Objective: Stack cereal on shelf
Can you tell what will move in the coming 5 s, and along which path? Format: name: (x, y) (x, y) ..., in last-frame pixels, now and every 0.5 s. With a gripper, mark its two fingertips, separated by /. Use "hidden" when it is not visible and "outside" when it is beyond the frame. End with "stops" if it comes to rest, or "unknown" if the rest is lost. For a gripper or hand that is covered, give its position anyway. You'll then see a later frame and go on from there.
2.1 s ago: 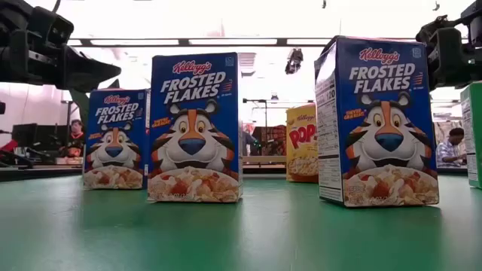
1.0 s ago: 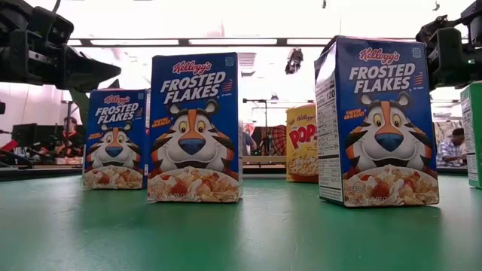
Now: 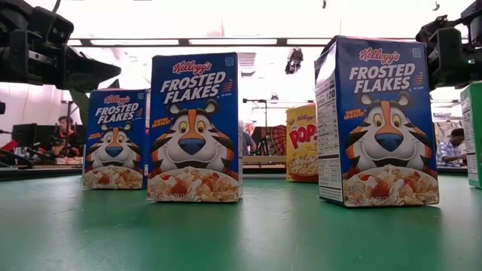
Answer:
robot's left gripper: (119, 73)/(119, 73) (119, 73)/(119, 73) (119, 45)/(119, 45) outside outside outside outside (203, 46)/(203, 45) (205, 94)/(199, 91) (212, 100)/(206, 99) (211, 111)/(205, 110)
robot's right gripper: (367, 91)/(367, 91) (367, 91)/(367, 91) (367, 90)/(367, 91) (367, 90)/(367, 90) (366, 51)/(366, 51) (382, 7)/(382, 7) outside outside (362, 1)/(362, 1) stops

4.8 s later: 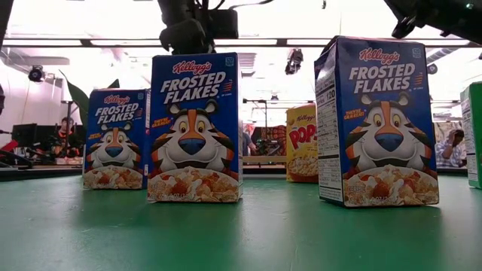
yellow Pops cereal box: hidden hidden hidden (231, 116) (248, 103) (242, 121) (241, 127) (241, 131) stops
robot's left gripper: (214, 102)/(208, 100) (211, 113)/(206, 113) (211, 112)/(208, 112) (240, 56)/(236, 55) (251, 74)/(251, 73) (239, 109)/(239, 108) (242, 110)/(242, 110) (244, 119)/(244, 119) (244, 108)/(244, 108) (259, 74)/(260, 69) (304, 31)/(306, 17)
robot's right gripper: (362, 2)/(362, 2) (362, 3)/(361, 3) (361, 3)/(361, 3) (361, 3)/(361, 3) (361, 4)/(361, 4) (360, 8)/(360, 8) (359, 8)/(359, 8) (359, 8)/(359, 8) (360, 8)/(360, 8) (359, 10)/(359, 10) (358, 14)/(358, 14)

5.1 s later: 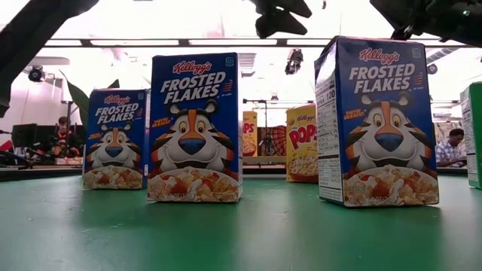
robot's left gripper: (304, 30)/(307, 15) (257, 61)/(255, 59) (251, 67)/(249, 59) (293, 56)/(287, 48) (305, 83)/(299, 77) (310, 82)/(305, 77) (313, 98)/(307, 95) (313, 116)/(307, 114) (312, 116)/(307, 115) (311, 101)/(307, 98) (311, 104)/(305, 100)

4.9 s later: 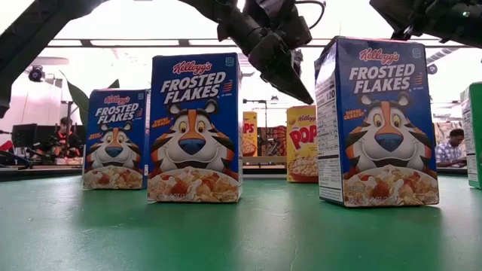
yellow Pops cereal box: (310, 143) (310, 143) (310, 143) (292, 123) (275, 104) (252, 123) (250, 126) (246, 129) stops
robot's left gripper: (311, 101)/(306, 97) (311, 121)/(305, 118) (308, 122)/(304, 120) (304, 94)/(300, 91) (272, 89)/(270, 85) (253, 108)/(253, 106) (252, 112)/(252, 111) (249, 113)/(249, 111) (247, 95)/(247, 93) (246, 78)/(245, 75) (242, 85)/(242, 84)

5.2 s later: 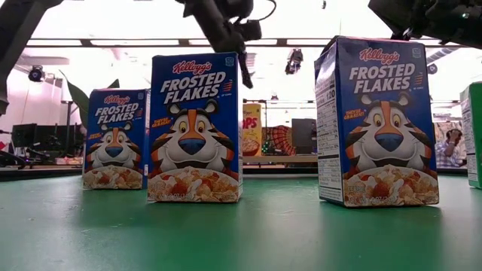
robot's left gripper: (251, 90)/(251, 90) (246, 103)/(246, 104) (258, 93)/(258, 94) (257, 103)/(257, 104) (254, 105)/(255, 105) (257, 89)/(258, 89) (243, 92)/(244, 93) (236, 105)/(237, 105) (235, 111)/(235, 112) (235, 105)/(236, 105) (233, 112)/(234, 112)

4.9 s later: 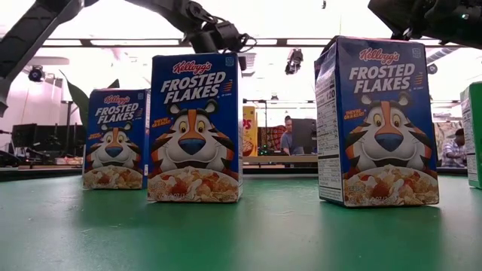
robot's left gripper: (233, 110)/(234, 110) (231, 112)/(231, 112) (235, 106)/(235, 106) (242, 104)/(242, 104) (255, 106)/(256, 106) (252, 111)/(253, 111) (250, 112)/(251, 112) (253, 97)/(253, 97) (280, 52)/(280, 52) outside outside
robot's right gripper: (356, 20)/(356, 20) (356, 20)/(356, 20) (356, 20)/(356, 20) (356, 20)/(356, 20) (356, 20)/(356, 20) (356, 21)/(356, 21) (356, 20)/(356, 21) (356, 19)/(356, 19) (357, 13)/(357, 13) (358, 5)/(358, 5) (341, 11)/(341, 11)

